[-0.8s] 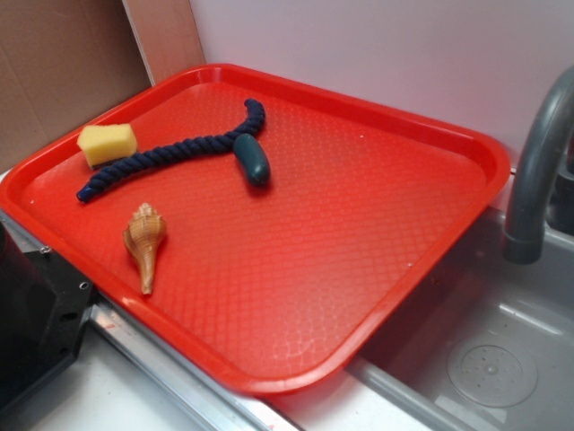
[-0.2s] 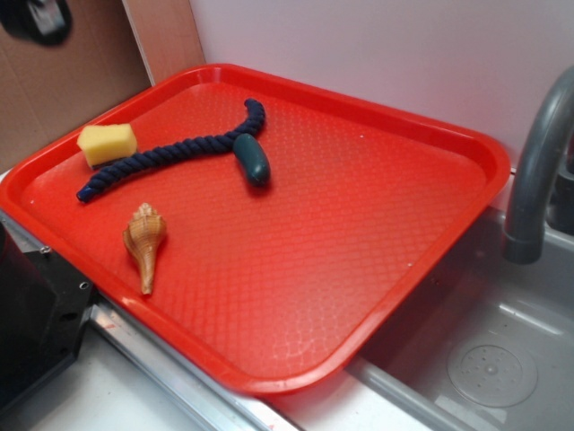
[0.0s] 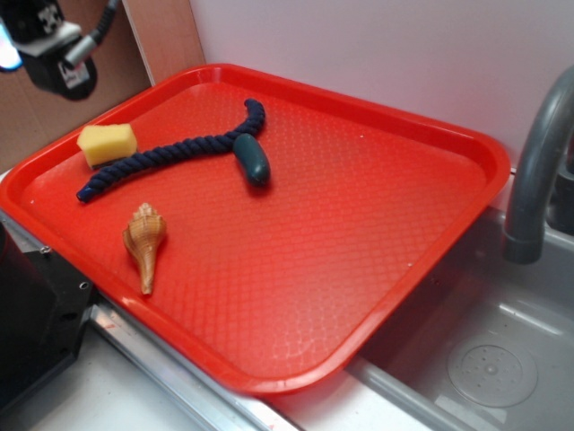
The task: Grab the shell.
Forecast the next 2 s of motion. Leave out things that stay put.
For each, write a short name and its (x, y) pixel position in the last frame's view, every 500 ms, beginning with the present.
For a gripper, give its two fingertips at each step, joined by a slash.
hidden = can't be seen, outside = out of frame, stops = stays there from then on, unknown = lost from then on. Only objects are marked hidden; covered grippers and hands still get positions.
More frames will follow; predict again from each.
tan spiral seashell: (145, 242) (145, 242) (145, 242) (143, 242) (125, 204)
robot's right gripper: (16, 57)/(72, 74) (25, 71)/(78, 90) (81, 166)/(149, 171) (122, 237)/(185, 244) (124, 197)/(166, 210)

